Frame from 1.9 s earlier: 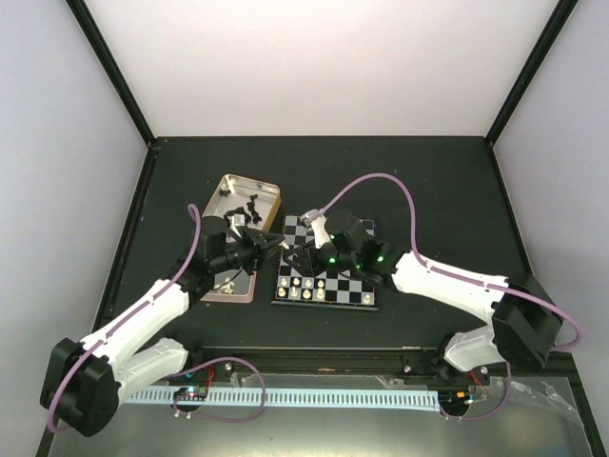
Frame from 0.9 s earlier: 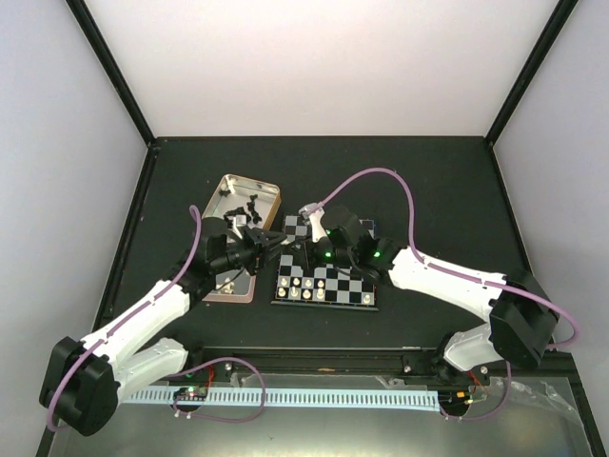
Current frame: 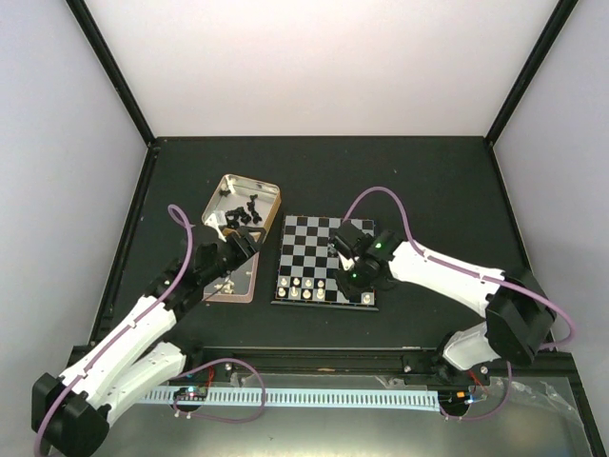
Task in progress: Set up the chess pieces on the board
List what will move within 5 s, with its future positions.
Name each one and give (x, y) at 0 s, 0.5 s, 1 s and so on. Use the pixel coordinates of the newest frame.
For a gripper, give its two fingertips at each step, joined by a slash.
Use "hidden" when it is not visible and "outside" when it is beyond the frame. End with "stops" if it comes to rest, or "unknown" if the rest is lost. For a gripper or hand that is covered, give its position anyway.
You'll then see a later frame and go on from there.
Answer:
left gripper: (265, 230)/(259, 248) (264, 230)/(259, 248) (264, 230)/(259, 248) (263, 231)/(259, 248) (263, 232)/(258, 249) (263, 232)/(258, 250) (261, 234)/(257, 252) (258, 241)/(255, 257) (254, 249)/(253, 263) (250, 257)/(250, 269) (240, 270)/(233, 276)

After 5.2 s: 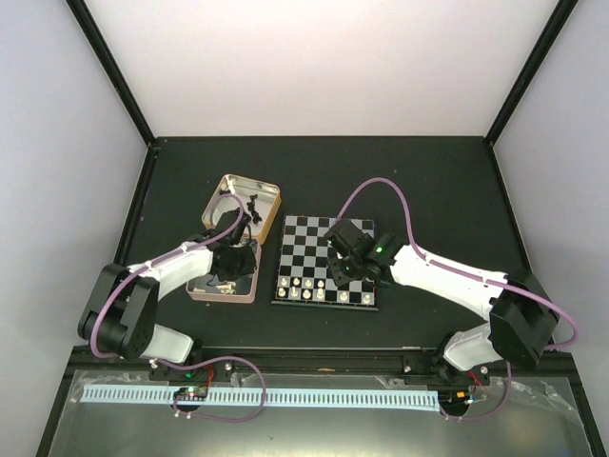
white chess pawn: (227, 282) hidden hidden hidden hidden (248, 273) (258, 261) (291, 252) (332, 261) hidden hidden
left gripper: (235, 277)/(225, 280) (238, 282)/(230, 286) (244, 281)/(235, 288) (251, 276)/(242, 288) (254, 274)/(245, 287) (250, 272)/(244, 281) (255, 257)/(253, 264) (288, 248)/(287, 255) (335, 265)/(332, 272) (343, 282)/(336, 286) (338, 287)/(330, 289)
right gripper: (336, 283)/(345, 284) (336, 283)/(345, 284) (336, 283)/(345, 284) (336, 283)/(345, 284) (336, 283)/(345, 284) (335, 282)/(345, 283) (323, 271)/(331, 278) (332, 257)/(335, 270) (377, 252)/(376, 268) (383, 256)/(382, 276) (375, 260)/(377, 280)

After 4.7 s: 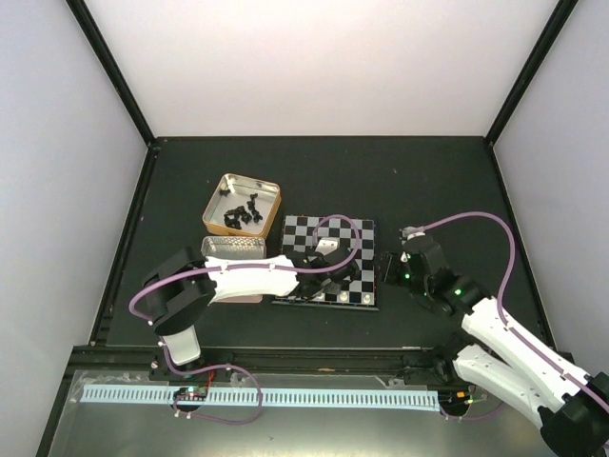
small white chess piece: hidden hidden hidden hidden hidden hidden hidden (247, 277) (249, 281) (249, 286) (244, 290)
left gripper: (339, 286)/(331, 288) (337, 288)/(329, 290) (336, 288)/(328, 290) (328, 287)/(318, 289) (305, 285)/(295, 287) (282, 282)/(271, 284) (260, 279)/(247, 282) (237, 276)/(223, 279) (231, 277)/(217, 280) (228, 278)/(214, 281) (219, 278)/(209, 281)
right gripper: (378, 259)/(380, 279) (372, 260)/(376, 280) (370, 261)/(374, 281) (370, 260)/(373, 280) (368, 259)/(371, 278) (366, 257)/(369, 275) (364, 256)/(367, 273) stops

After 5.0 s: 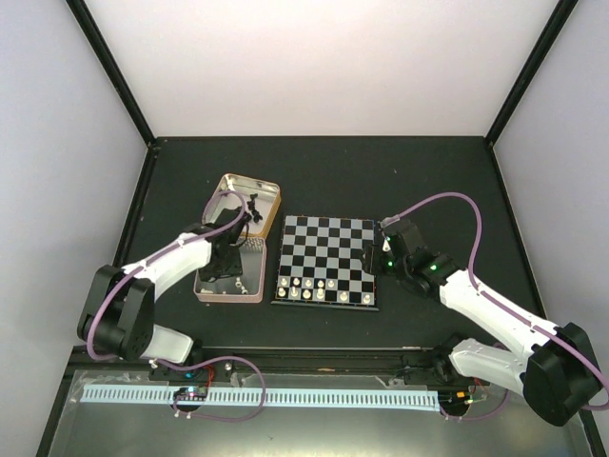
white chess king: hidden (211, 279) (213, 277) (218, 270) (248, 228) (287, 224) (299, 223) (302, 232) (306, 244) (310, 243) (312, 238)
left gripper: (218, 278)/(208, 281) (215, 276)/(208, 278) (217, 274)/(209, 275) (222, 265)/(215, 267) (250, 224)/(246, 231) (286, 215)/(282, 224) (299, 216)/(296, 225) (303, 224)/(299, 233) (306, 235)/(302, 244) (308, 235)/(304, 244) (309, 231)/(305, 240)
right gripper: (363, 254)/(364, 270) (363, 254)/(364, 270) (363, 254)/(364, 270) (359, 252)/(362, 269) (328, 246)/(335, 262) (299, 242)/(306, 254) (298, 229)/(300, 240) (304, 235)/(305, 244) (310, 243)/(308, 251) (312, 239)/(312, 247) (315, 232)/(317, 240)

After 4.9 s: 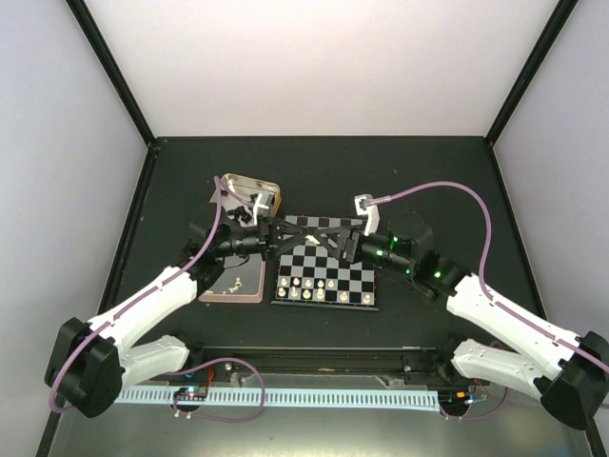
white chess king: (312, 239) (311, 235) (310, 232) (326, 272) hidden hidden hidden hidden (331, 296) stops
left gripper: (309, 231)/(305, 240) (307, 228)/(304, 239) (305, 226)/(303, 239) (272, 236)/(269, 250) (266, 239)/(261, 254) (265, 241)/(261, 255) (264, 240)/(260, 254) (264, 241)/(260, 256) (260, 246)/(256, 261) (250, 260)/(247, 274) (246, 271)/(239, 280)
right gripper: (315, 232)/(317, 241) (314, 231)/(316, 239) (315, 230)/(315, 237) (327, 268)/(331, 276) (327, 288)/(333, 293) (327, 297)/(335, 300) (327, 298)/(335, 301) (327, 298)/(335, 300) (328, 289)/(338, 293) (343, 284)/(351, 289) (344, 283)/(353, 287)

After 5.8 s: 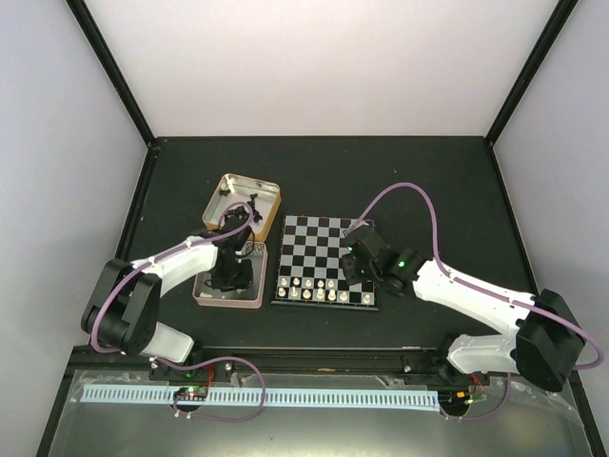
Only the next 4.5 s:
left gripper: (241, 288)/(226, 290) (240, 283)/(226, 286) (238, 280)/(226, 282) (236, 276)/(228, 278) (236, 275)/(229, 277) (242, 269)/(236, 271) (271, 236)/(269, 242) (271, 232)/(270, 238) stops
right gripper: (346, 280)/(355, 284) (339, 269)/(348, 272) (334, 263)/(343, 266) (332, 261)/(341, 265) (330, 260)/(339, 264) (321, 255)/(329, 260) (282, 233)/(286, 242) (272, 229)/(279, 236) (269, 221)/(276, 228) (265, 228)/(270, 233)

